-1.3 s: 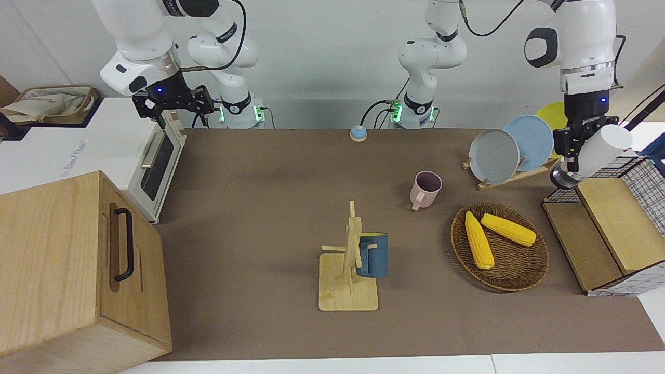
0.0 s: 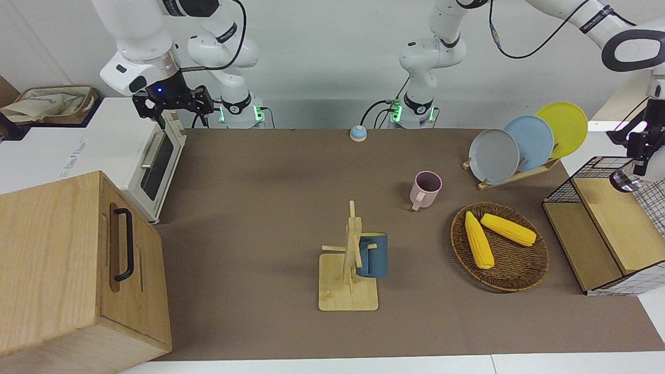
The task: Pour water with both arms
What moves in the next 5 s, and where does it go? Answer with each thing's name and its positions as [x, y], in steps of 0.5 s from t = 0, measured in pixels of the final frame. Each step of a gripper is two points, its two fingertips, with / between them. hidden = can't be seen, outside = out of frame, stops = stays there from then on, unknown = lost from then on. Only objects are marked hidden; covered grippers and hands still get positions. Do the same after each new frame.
white bottle with steel cap: [650, 164] [652, 174] [653, 183] [655, 193] [656, 199] [655, 201] stops
right gripper: [638, 175]/[652, 167] [639, 183]/[654, 176] [640, 192]/[655, 185] [641, 201]/[656, 194] [643, 206]/[658, 199] [643, 208]/[658, 201] [642, 210]/[658, 202] [640, 206]/[663, 200] [636, 190]/[663, 186] [618, 165]/[649, 164] [593, 146]/[630, 149]

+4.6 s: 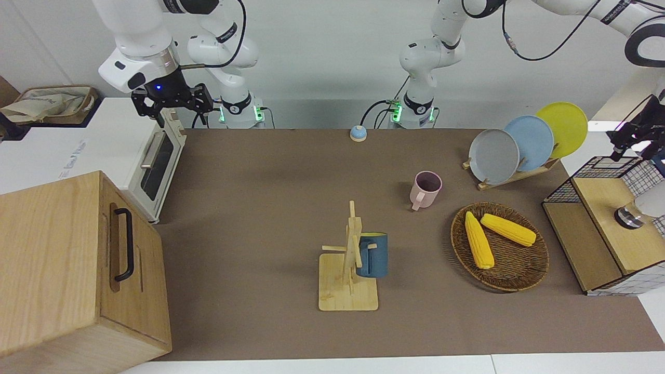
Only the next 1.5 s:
right gripper: [614, 160]/[646, 159] [588, 143]/[626, 146] [559, 137]/[598, 141] [529, 135]/[568, 137]

